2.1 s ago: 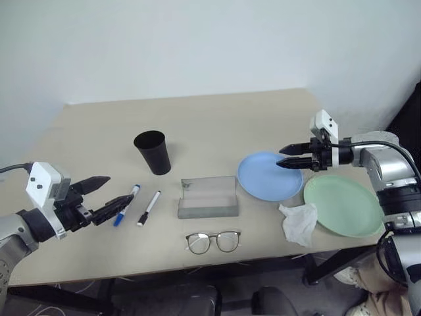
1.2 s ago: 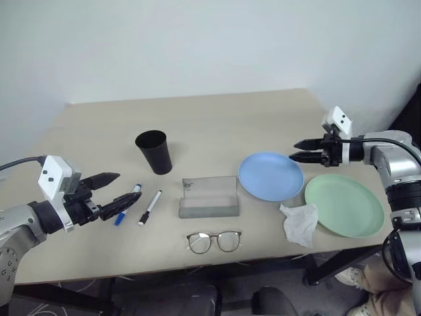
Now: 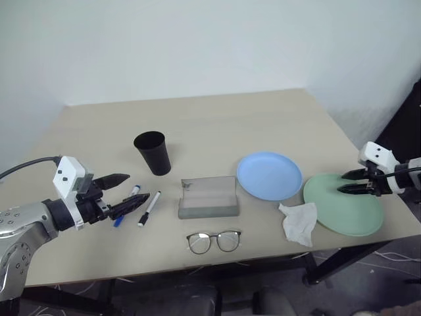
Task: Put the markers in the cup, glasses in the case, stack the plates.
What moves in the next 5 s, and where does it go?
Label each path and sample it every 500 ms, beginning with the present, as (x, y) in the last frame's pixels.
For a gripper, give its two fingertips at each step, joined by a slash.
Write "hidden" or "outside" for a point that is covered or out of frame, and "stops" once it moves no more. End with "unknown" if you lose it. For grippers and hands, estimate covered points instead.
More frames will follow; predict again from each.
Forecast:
green plate: (343, 204) (343, 204) (343, 204) (343, 204) (346, 198) (332, 176) (298, 160) (274, 169) (270, 172) stops
left gripper: (130, 176)/(150, 194) (135, 178)/(154, 196) (135, 181)/(153, 200) (132, 185)/(150, 204) (129, 184)/(147, 203) (128, 183)/(147, 201) (127, 184)/(147, 201) (124, 187)/(144, 204) (123, 187)/(144, 204) (123, 184)/(145, 201) (118, 182)/(139, 198)
right gripper: (341, 176)/(337, 189) (377, 193)/(373, 199) (381, 205)/(380, 207) (368, 207)/(370, 209) (374, 199)/(376, 201) (363, 173)/(365, 175) (327, 155)/(329, 157) (301, 160)/(303, 162) (293, 162)/(295, 165) (308, 153)/(309, 155) (314, 188)/(314, 201)

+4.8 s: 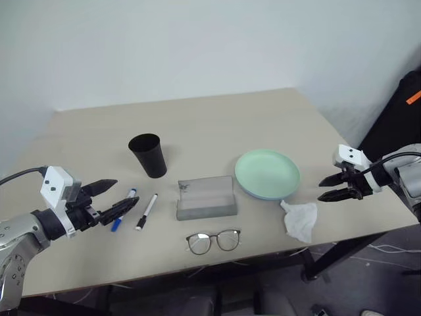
white tissue: (303, 223) (303, 223) (303, 223) (291, 201) (279, 180) (270, 167) (277, 175) stops
left gripper: (118, 181)/(139, 197) (118, 182)/(139, 199) (116, 184)/(137, 201) (118, 182)/(139, 199) (119, 179)/(140, 197) (120, 178)/(141, 196) (131, 183)/(151, 202) (174, 188)/(185, 213) (205, 199)/(209, 226) (220, 210)/(219, 240) (226, 218)/(224, 247)
right gripper: (318, 185)/(318, 199) (308, 192)/(307, 205) (311, 203)/(310, 217) (299, 186)/(299, 195) (288, 168)/(288, 174) (280, 157)/(281, 159) (285, 157)/(280, 166) (271, 152)/(271, 167) (268, 166)/(272, 183) (266, 174)/(271, 190) (266, 174)/(270, 191)

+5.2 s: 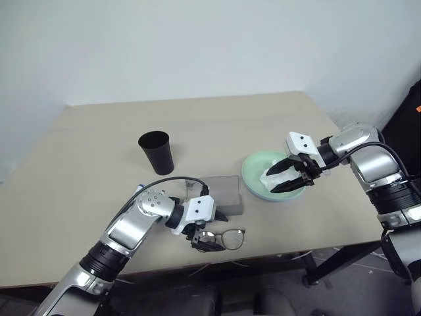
eyeglasses: (215, 241) (215, 239) (216, 237) (216, 234) (217, 212) (214, 196) (212, 198) (211, 201) (211, 199) (214, 203) (214, 203)
left gripper: (228, 221)/(226, 249) (227, 224)/(224, 245) (224, 226)/(222, 238) (221, 228)/(220, 232) (221, 209)/(220, 212) (218, 193)/(217, 196) (215, 197)/(214, 201) (214, 201)/(213, 205) (217, 197)/(218, 205) (222, 184)/(222, 190) (219, 166)/(218, 169)
right gripper: (266, 174)/(270, 192) (265, 174)/(270, 191) (265, 173)/(269, 190) (264, 172)/(268, 190) (264, 172)/(267, 189) (263, 171)/(267, 188) (261, 171)/(264, 188) stops

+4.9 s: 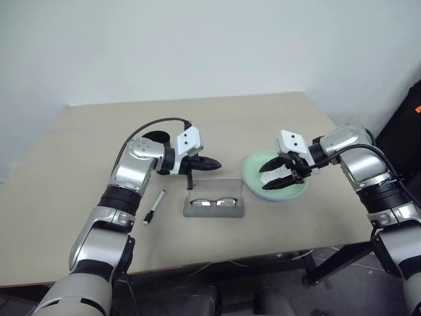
black-capped marker: (151, 209) (151, 209) (151, 209) (151, 209) (151, 209) (151, 208) (153, 208) (155, 207) (155, 207) (160, 183) (168, 143)
left gripper: (222, 165)/(220, 167) (209, 174)/(209, 176) (210, 195)/(209, 198) (201, 191)/(200, 194) (172, 186)/(180, 191) (150, 194)/(170, 204) (153, 190)/(172, 199) (158, 187)/(175, 194) (161, 189)/(175, 196) (169, 169)/(176, 171) (176, 129)/(182, 131)

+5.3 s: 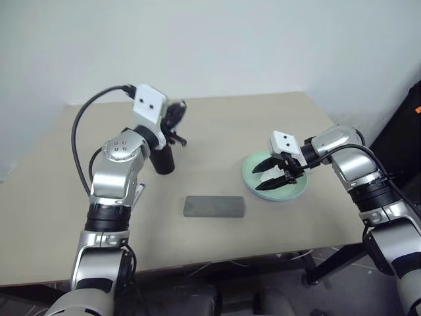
black-capped marker: (173, 119) (150, 102) (147, 110) (153, 120) hidden hidden hidden hidden hidden hidden hidden
blue-capped marker: (128, 206) (128, 206) hidden hidden hidden (128, 206) (128, 206) (128, 206) (131, 206) (159, 192) (164, 127)
left gripper: (180, 105)/(185, 107) (149, 85)/(155, 86) (145, 93)/(151, 93) (152, 103)/(157, 104) (148, 108)/(162, 111) (135, 115)/(159, 121) (127, 167)/(149, 175) (123, 198)/(142, 206) (129, 197)/(139, 202) (160, 186)/(165, 191) (162, 123)/(169, 126)
right gripper: (252, 172)/(255, 189) (251, 171)/(254, 188) (247, 159)/(249, 175) (252, 145)/(253, 162) (259, 138)/(261, 155) (262, 135)/(264, 152) (262, 136)/(263, 153) (262, 137)/(262, 153) (261, 137)/(261, 153) (259, 137)/(260, 153) (256, 136)/(257, 152)

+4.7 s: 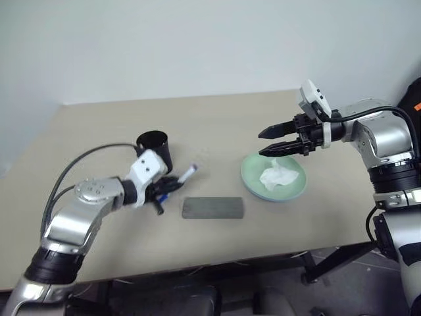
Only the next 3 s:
blue-capped marker: (178, 184) (155, 90) (149, 104) hidden hidden (151, 152) (155, 151)
left gripper: (179, 179)/(183, 184) (151, 85)/(159, 87) (145, 99)/(153, 100) (145, 109)/(161, 113) (141, 115)/(172, 124) (129, 120)/(158, 140) (59, 165)/(89, 191)
right gripper: (258, 136)/(259, 153) (255, 136)/(256, 152) (255, 136)/(256, 152) (255, 136)/(256, 152) (255, 136)/(256, 152) (258, 134)/(259, 150) (268, 138)/(268, 153)

